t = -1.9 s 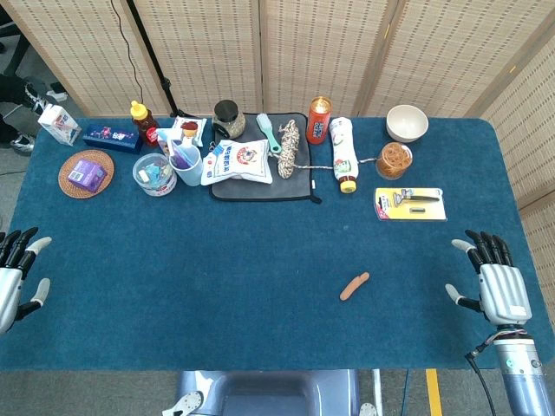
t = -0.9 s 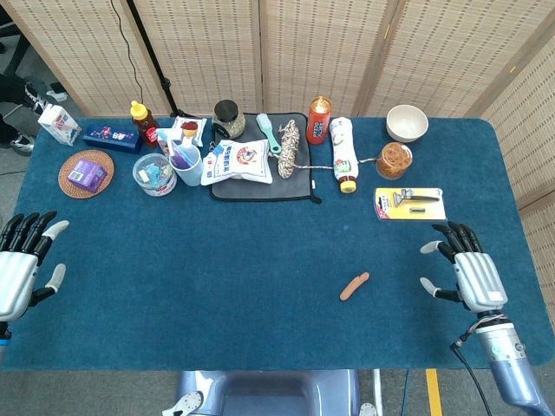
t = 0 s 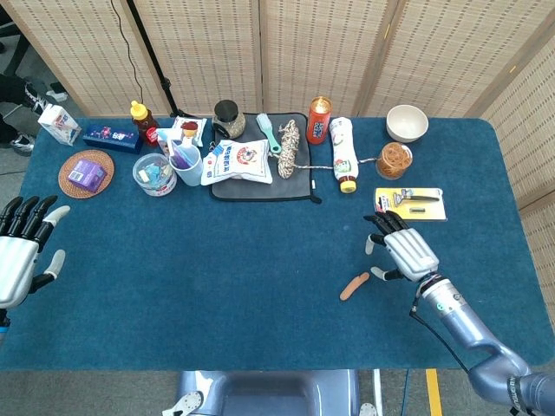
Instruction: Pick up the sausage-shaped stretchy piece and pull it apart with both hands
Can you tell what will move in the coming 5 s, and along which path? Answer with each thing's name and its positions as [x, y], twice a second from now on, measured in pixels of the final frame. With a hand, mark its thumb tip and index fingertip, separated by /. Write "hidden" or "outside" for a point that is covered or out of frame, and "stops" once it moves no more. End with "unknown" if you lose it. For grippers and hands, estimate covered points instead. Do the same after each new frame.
orange sausage-shaped stretchy piece: [354, 286] [354, 286] [354, 286] [354, 286] [354, 286] [353, 285] [354, 286] [356, 289] [352, 285] [346, 275] [338, 267]
left robot hand: [62, 251]/[68, 207] [63, 251]/[70, 208] [64, 253]/[72, 210] [62, 254]/[69, 211] [59, 254]/[65, 210] [56, 255]/[62, 210] [56, 254]/[62, 210] [52, 254]/[57, 209] [56, 255]/[63, 210] [98, 258]/[114, 218] [164, 270]/[190, 244]
right robot hand: [373, 269]/[369, 252] [368, 269]/[363, 259] [364, 274]/[359, 266] [363, 279]/[359, 271] [362, 280]/[357, 272] [361, 280]/[356, 273] [364, 283]/[359, 275] [365, 285]/[361, 278] [362, 282]/[359, 276] [357, 275]/[355, 268] [349, 269]/[348, 261]

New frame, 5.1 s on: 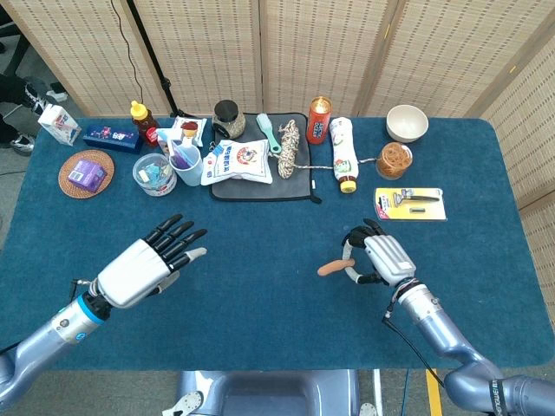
orange sausage-shaped stretchy piece: [336, 266] [323, 266] [315, 270] [307, 273] [301, 276] stops
left robot hand: [178, 273]/[206, 250] [220, 281]/[248, 263] [247, 283]/[273, 267] [263, 284]/[287, 266] [276, 286]/[297, 270] [285, 288]/[304, 272] [287, 289]/[304, 273] [288, 289]/[303, 274] [289, 287]/[302, 275] [289, 285]/[300, 275] [289, 283]/[297, 275]
right robot hand: [347, 268]/[346, 260] [335, 269]/[334, 261] [326, 272]/[325, 265] [318, 275]/[317, 267] [311, 277]/[310, 270] [310, 281]/[310, 273] stops

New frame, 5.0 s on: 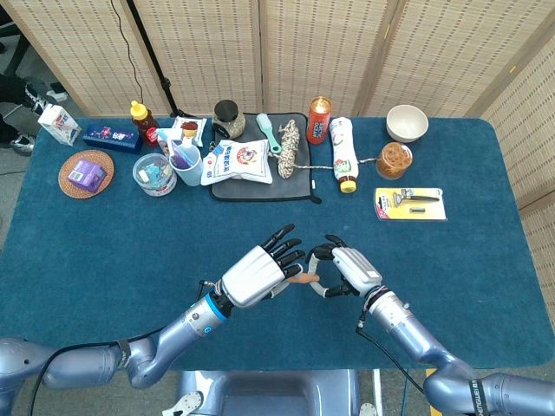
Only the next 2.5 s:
orange sausage-shaped stretchy piece: [301, 278] [302, 274] [300, 265] [284, 248] [220, 228] [188, 229]
left robot hand: [289, 283]/[297, 275] [286, 276]/[291, 270] [278, 262]/[284, 257] [248, 237]/[252, 231] [204, 226]/[208, 221] [172, 228]/[177, 222]
right robot hand: [312, 283]/[311, 275] [316, 280]/[316, 273] [326, 277]/[326, 271] [342, 273]/[342, 267] [357, 270]/[357, 263] [368, 270]/[368, 263]

